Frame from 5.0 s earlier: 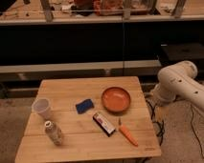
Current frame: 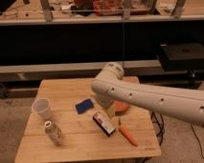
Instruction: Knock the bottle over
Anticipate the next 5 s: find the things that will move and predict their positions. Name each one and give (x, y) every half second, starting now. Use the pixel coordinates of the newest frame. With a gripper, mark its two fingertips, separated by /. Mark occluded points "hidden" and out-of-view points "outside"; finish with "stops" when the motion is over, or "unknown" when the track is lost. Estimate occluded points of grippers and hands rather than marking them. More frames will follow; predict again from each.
robot gripper: (112, 118)/(94, 98) (110, 119)/(91, 99) (107, 119)/(88, 100) (105, 119)/(85, 101) (103, 119)/(82, 102) (101, 120)/(79, 102) (98, 120)/(76, 103) (96, 120)/(72, 104) (94, 121)/(69, 105) (92, 121)/(66, 106) (89, 121)/(63, 107)

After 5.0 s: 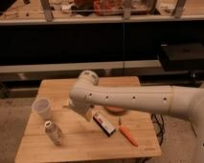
robot gripper: (89, 121)/(63, 107) (87, 122)/(61, 108) (85, 122)/(59, 108) (83, 122)/(57, 109) (81, 123)/(54, 110) (79, 123)/(52, 110) (77, 123)/(50, 111) (75, 124)/(48, 112) (73, 124)/(46, 112) stops

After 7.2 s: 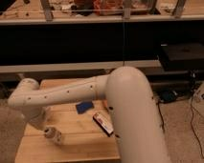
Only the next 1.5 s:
small clear bottle with white cap: (54, 135) (56, 132) (55, 135) (55, 134)
robot gripper: (45, 131)/(47, 111) (25, 150)/(24, 128) (37, 155)/(36, 137) (60, 143)/(61, 128)

